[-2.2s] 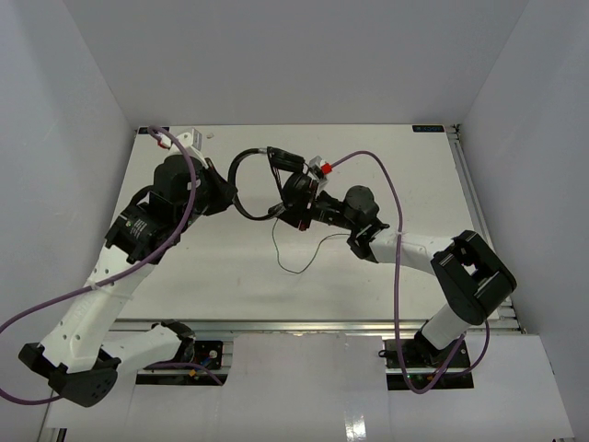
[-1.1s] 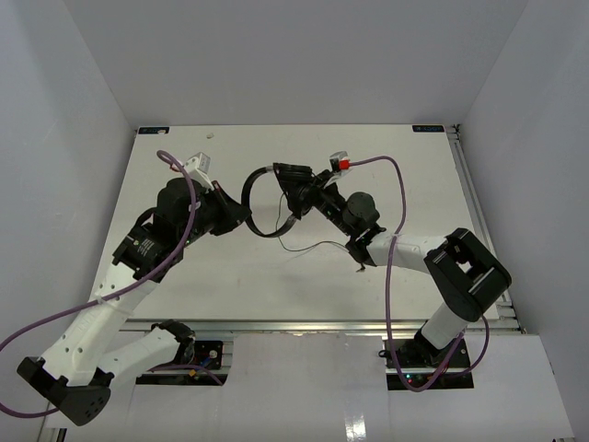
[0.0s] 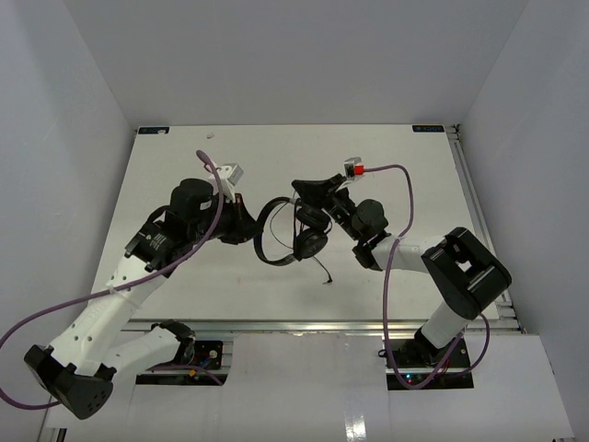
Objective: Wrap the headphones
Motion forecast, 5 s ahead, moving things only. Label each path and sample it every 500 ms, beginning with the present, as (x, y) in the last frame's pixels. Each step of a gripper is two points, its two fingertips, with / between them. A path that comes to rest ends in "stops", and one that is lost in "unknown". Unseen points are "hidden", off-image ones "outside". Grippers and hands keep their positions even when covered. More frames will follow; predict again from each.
black wired headphones: (294, 231) (283, 233) (267, 229) (268, 223) (266, 217) (267, 215) (266, 207) (266, 199) (265, 193) (266, 175) (265, 158)
robot's left gripper: (263, 229)/(263, 229) (247, 223)/(247, 223) (234, 213)/(234, 213) (234, 208)/(234, 208) (233, 200)/(233, 200) (232, 203)/(232, 203) (230, 205)/(230, 205) (225, 198)/(225, 198) (226, 194)/(226, 194) (227, 175)/(227, 175) (226, 171)/(226, 171)
robot's right gripper: (294, 180)/(294, 180) (297, 190)/(297, 190) (299, 206)/(299, 206) (291, 212)/(291, 212) (280, 219)/(280, 219) (276, 227)/(276, 227) (277, 228)/(277, 228) (274, 232)/(274, 232) (274, 234)/(274, 234) (275, 245)/(275, 245) (275, 247)/(275, 247)

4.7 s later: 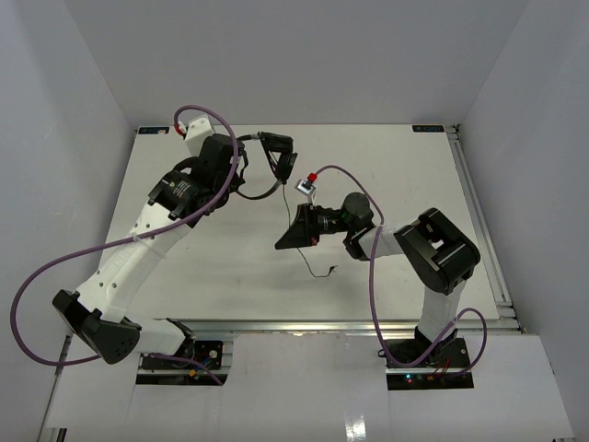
black wired headphones: (267, 163) (263, 153) (266, 154) (276, 179) (292, 227) (292, 241) (284, 243) (277, 226) (274, 204) (276, 190) (282, 190)
robot's left gripper: (227, 175)/(227, 175) (224, 167)/(224, 167) (227, 168)/(227, 168) (243, 184)/(243, 184) (259, 223)/(259, 223) (260, 232)/(260, 232) (254, 237)/(254, 237) (245, 226)/(245, 226) (239, 205)/(239, 205) (236, 195)/(236, 195) (247, 196)/(247, 196)
robot's right gripper: (275, 246)/(275, 246) (275, 248)/(275, 248) (274, 252)/(274, 252) (272, 247)/(272, 247) (276, 197)/(276, 197) (297, 176)/(297, 176) (308, 173)/(308, 173) (299, 195)/(299, 195) (285, 229)/(285, 229) (286, 238)/(286, 238) (287, 230)/(287, 230)

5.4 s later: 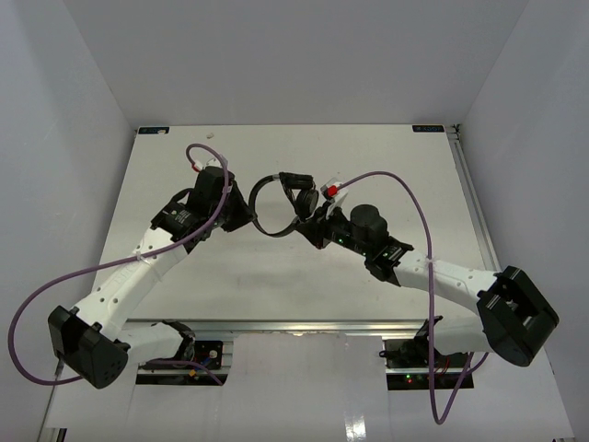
black wired headphones: (286, 202) (287, 204) (286, 203) (283, 201) (287, 202) (291, 202) (290, 200) (285, 189) (277, 191) (274, 195) (278, 199)
robot's left gripper: (255, 215)/(255, 215) (263, 226)/(263, 226) (262, 227)/(262, 227) (261, 228)/(261, 228) (262, 226)/(262, 226) (273, 236)/(273, 236) (275, 233)/(275, 233) (267, 219)/(267, 219) (253, 215)/(253, 215) stops
robot's right gripper: (295, 225)/(296, 225) (301, 214)/(307, 211) (302, 221)/(308, 217) (299, 222)/(305, 219) (301, 223)/(302, 222) (294, 216)/(295, 216) (290, 211)/(292, 210) (294, 226)/(299, 223) (308, 255)/(314, 251) (311, 249)/(315, 246) (304, 251)/(307, 252)

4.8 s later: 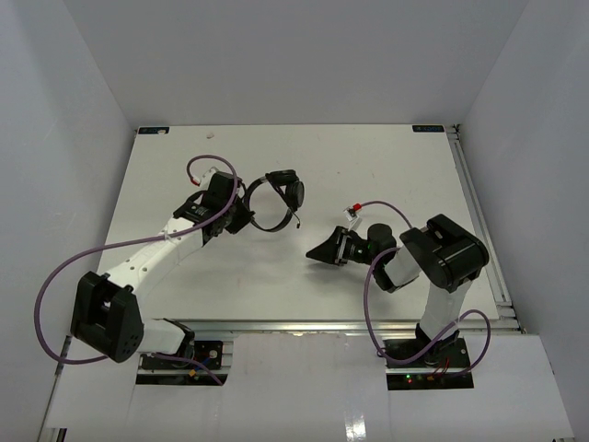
black wired headphones: (277, 198) (281, 202) (284, 206) (285, 206) (285, 206) (287, 208) (288, 208) (289, 208) (300, 223) (305, 230) (307, 233)
robot's left gripper: (251, 218)/(251, 218) (255, 222)/(255, 222) (258, 221)/(258, 221) (258, 220)/(258, 220) (259, 220)/(259, 220) (260, 222)/(260, 222) (261, 221)/(261, 221) (263, 222)/(263, 222) (274, 231)/(274, 231) (276, 234)/(276, 234) (287, 232)/(287, 232)
robot's right gripper: (306, 253)/(309, 254) (304, 246)/(307, 247) (303, 241)/(306, 242) (304, 235)/(307, 237) (305, 232)/(307, 235) (303, 226)/(305, 229) (297, 232)/(300, 234) (298, 233)/(298, 233) (297, 229)/(297, 229) (304, 229)/(304, 229) (307, 234)/(307, 234)

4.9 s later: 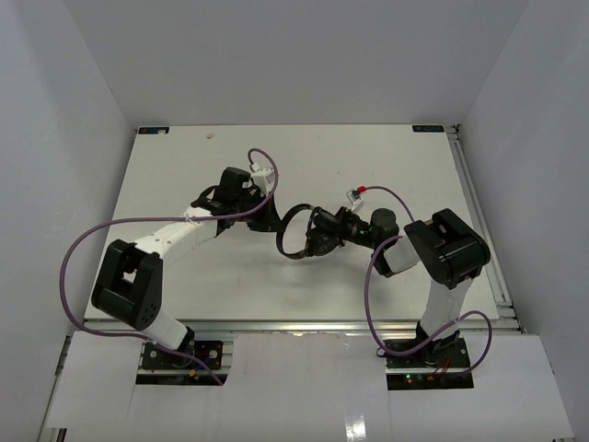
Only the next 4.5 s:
black wired headphones: (309, 231) (302, 239) (298, 238) (292, 242) (290, 240) stops
robot's left gripper: (285, 229)/(285, 229) (279, 233)/(279, 233) (274, 229)/(274, 229) (268, 235)/(268, 235) (262, 231)/(262, 231) (256, 230)/(262, 231) (246, 223)/(270, 229) (230, 183)/(260, 180) (235, 208)/(262, 208) (239, 210)/(264, 213)
robot's right gripper: (307, 232)/(307, 232) (310, 239)/(310, 239) (312, 241)/(312, 241) (312, 240)/(314, 242) (326, 230)/(331, 236) (342, 225)/(349, 233) (342, 211)/(354, 214) (306, 201)/(330, 200) (328, 210)/(355, 207) (332, 221)/(359, 216)

